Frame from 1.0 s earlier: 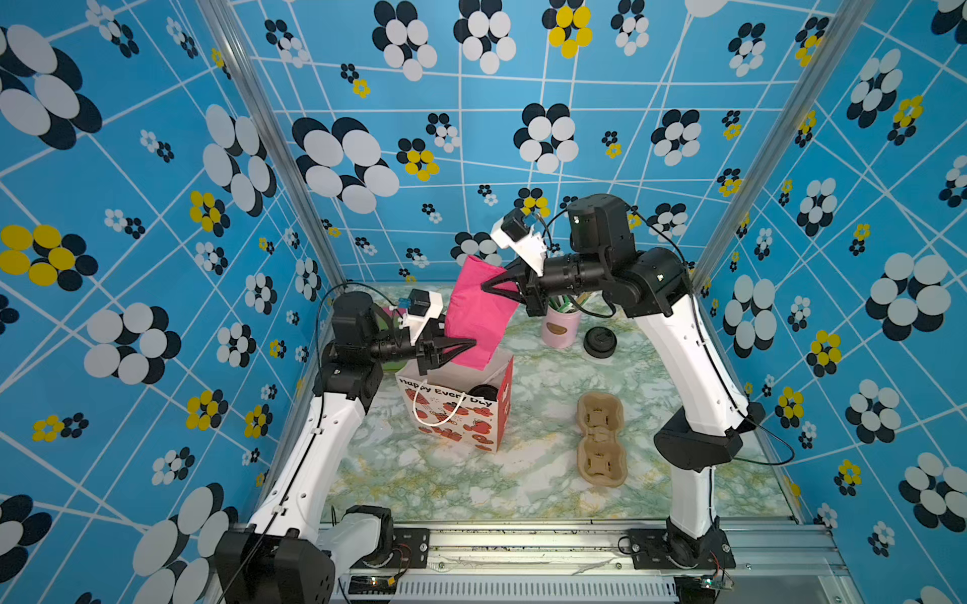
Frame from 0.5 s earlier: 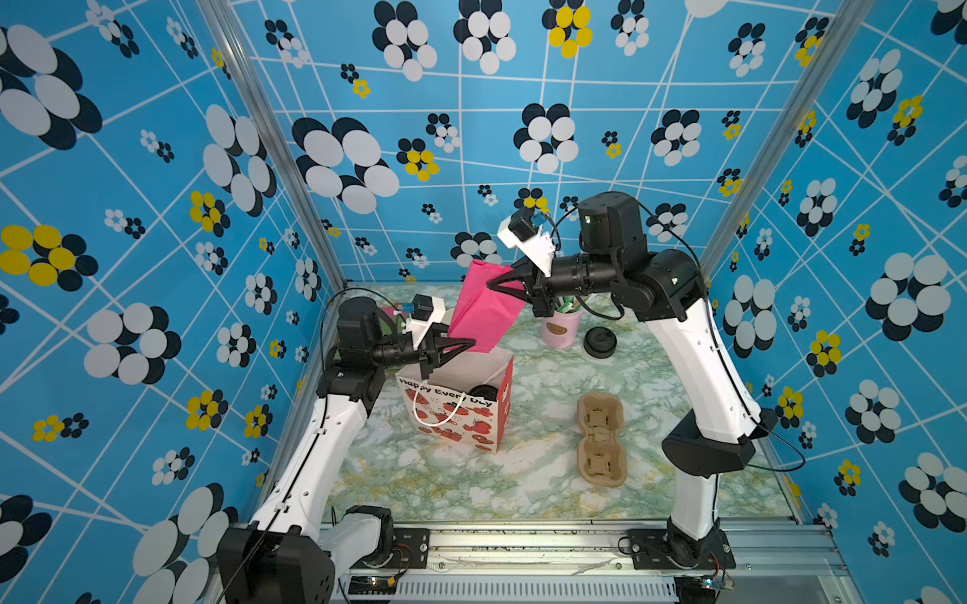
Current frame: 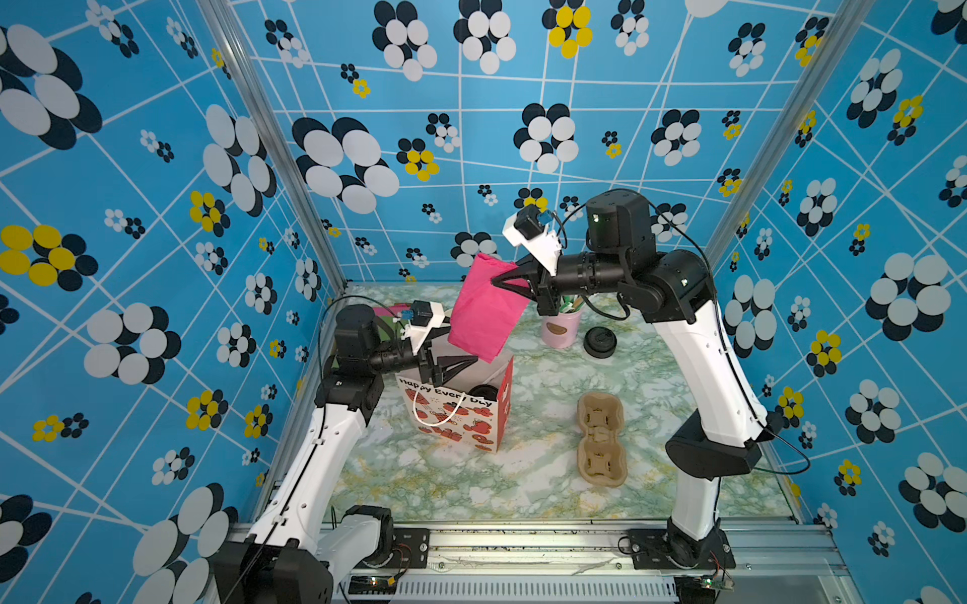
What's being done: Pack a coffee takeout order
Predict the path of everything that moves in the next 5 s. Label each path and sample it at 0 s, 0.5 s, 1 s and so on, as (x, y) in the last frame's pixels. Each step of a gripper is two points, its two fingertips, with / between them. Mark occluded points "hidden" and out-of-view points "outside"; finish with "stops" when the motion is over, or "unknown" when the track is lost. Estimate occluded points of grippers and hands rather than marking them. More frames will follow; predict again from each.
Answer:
pink napkin: (488, 308) (486, 314) (469, 332) (456, 346) (447, 352) (444, 361) (442, 370) (441, 375) (443, 374) (453, 369) (466, 373)
robot's left gripper: (465, 326)/(477, 360) (423, 311)/(451, 344) (397, 303)/(435, 326) (388, 304)/(428, 324) (382, 302)/(424, 322) stops
robot's right gripper: (494, 282)/(494, 281) (489, 291)/(489, 289) (467, 307)/(468, 306) (453, 322)/(454, 321) (444, 328)/(444, 327) (441, 345)/(441, 344) (441, 356)/(441, 355) (436, 366)/(440, 356) (432, 371)/(443, 346) (429, 367)/(441, 336) (428, 366)/(443, 329)

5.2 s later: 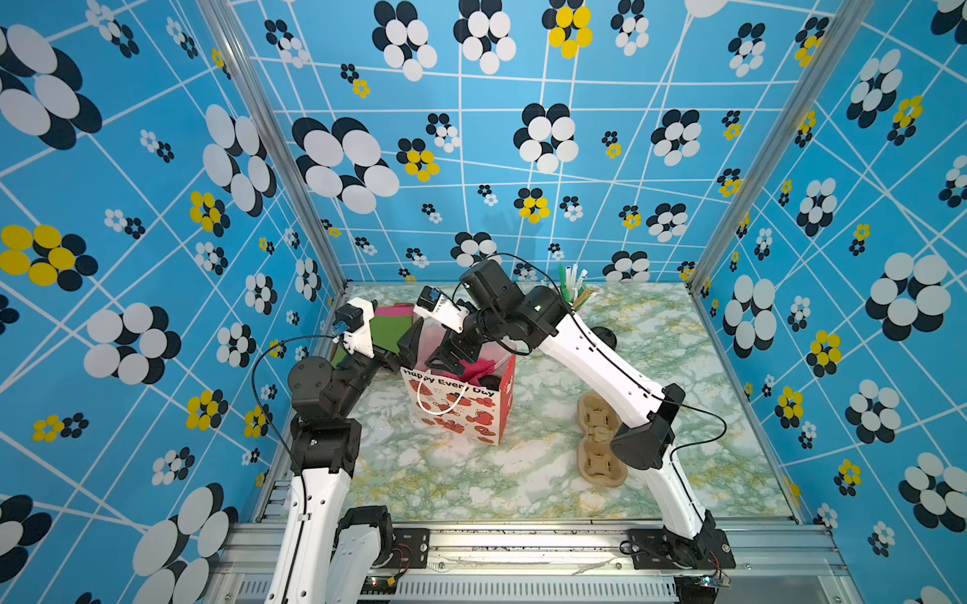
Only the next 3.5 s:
robot's left gripper: (376, 305)/(420, 322) (371, 307)/(415, 320) (347, 307)/(392, 308) (349, 339)/(386, 329) (352, 370)/(386, 354) (362, 373)/(398, 363) (379, 367)/(414, 363) (381, 362)/(416, 359)
robot's right gripper: (428, 364)/(444, 327) (431, 353)/(450, 316) (477, 311)/(506, 267) (585, 313)/(628, 298) (632, 347)/(673, 350) (629, 359)/(668, 362) stops

